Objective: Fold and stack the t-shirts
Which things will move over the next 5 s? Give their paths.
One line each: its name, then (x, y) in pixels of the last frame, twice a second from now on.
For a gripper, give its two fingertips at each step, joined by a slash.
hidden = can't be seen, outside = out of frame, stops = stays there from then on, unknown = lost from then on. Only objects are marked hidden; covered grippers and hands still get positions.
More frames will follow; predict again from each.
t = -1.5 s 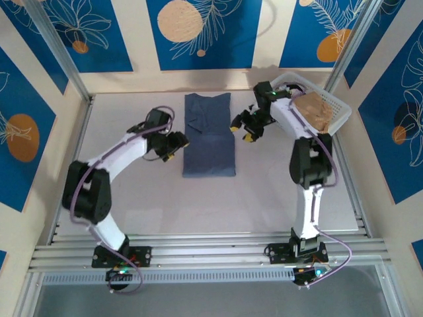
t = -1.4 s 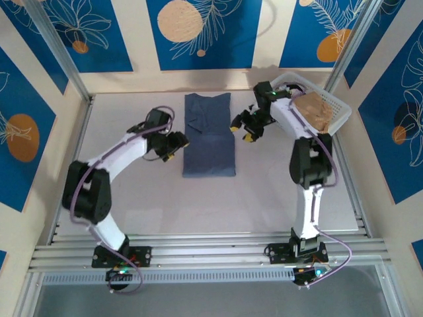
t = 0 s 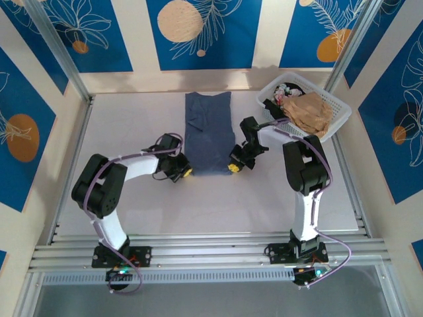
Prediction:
blue t-shirt: (210, 135) (208, 140) (209, 161) (209, 170) (208, 160) (207, 153) (207, 153) (200, 150) (169, 137) (137, 125) (130, 117)
robot's left gripper: (190, 171)/(190, 171) (186, 180)/(186, 180) (190, 207)/(190, 207) (184, 182)/(184, 182) (185, 137)/(185, 137) (180, 139)/(190, 129) (195, 185)/(203, 171) (207, 175)/(209, 163) (199, 156)/(199, 155) (140, 140)/(140, 139) (129, 125)/(129, 124)
robot's right gripper: (231, 169)/(231, 169) (234, 176)/(234, 176) (234, 207)/(235, 207) (232, 174)/(232, 175) (228, 141)/(228, 141) (230, 128)/(240, 137) (235, 150)/(246, 161) (241, 148)/(250, 159) (246, 154)/(255, 165) (244, 154)/(254, 165) (239, 153)/(248, 163)

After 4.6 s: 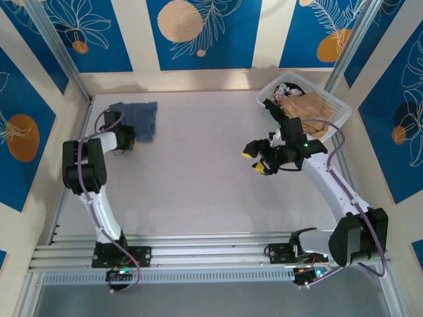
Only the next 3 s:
blue t-shirt: (130, 122) (129, 116) (129, 110) stops
robot's left gripper: (135, 138)/(135, 137) (130, 124)/(130, 123) (125, 120)/(136, 102) (111, 147)/(132, 132) (116, 170)/(141, 167) (117, 155)/(140, 153) (121, 153)/(144, 152)
robot's right gripper: (243, 154)/(253, 165) (238, 152)/(248, 162) (243, 126)/(254, 139) (259, 129)/(276, 143) (274, 158)/(297, 163) (275, 147)/(297, 150) (270, 148)/(291, 149)

